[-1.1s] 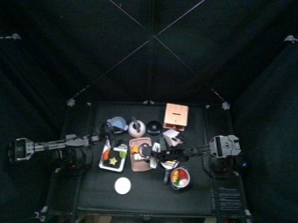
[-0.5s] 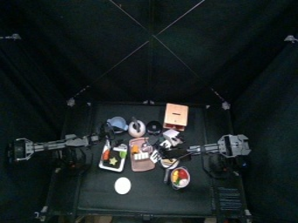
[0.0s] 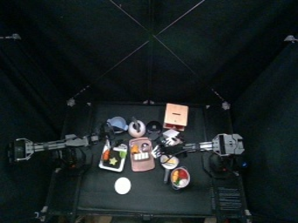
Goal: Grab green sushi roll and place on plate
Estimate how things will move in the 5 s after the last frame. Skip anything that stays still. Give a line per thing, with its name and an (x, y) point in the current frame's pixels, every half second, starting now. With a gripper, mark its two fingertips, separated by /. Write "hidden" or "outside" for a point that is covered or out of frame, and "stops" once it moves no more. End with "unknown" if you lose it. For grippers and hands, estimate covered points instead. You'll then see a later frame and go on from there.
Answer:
robot's right gripper: (154, 150)/(161, 144) (157, 148)/(164, 142) (157, 148)/(165, 142) (156, 148)/(163, 143) (155, 149)/(162, 143) (155, 149)/(161, 144) (153, 151)/(159, 146) (151, 151)/(157, 145) (147, 158)/(150, 151) (143, 167)/(144, 159) (143, 169)/(144, 160)

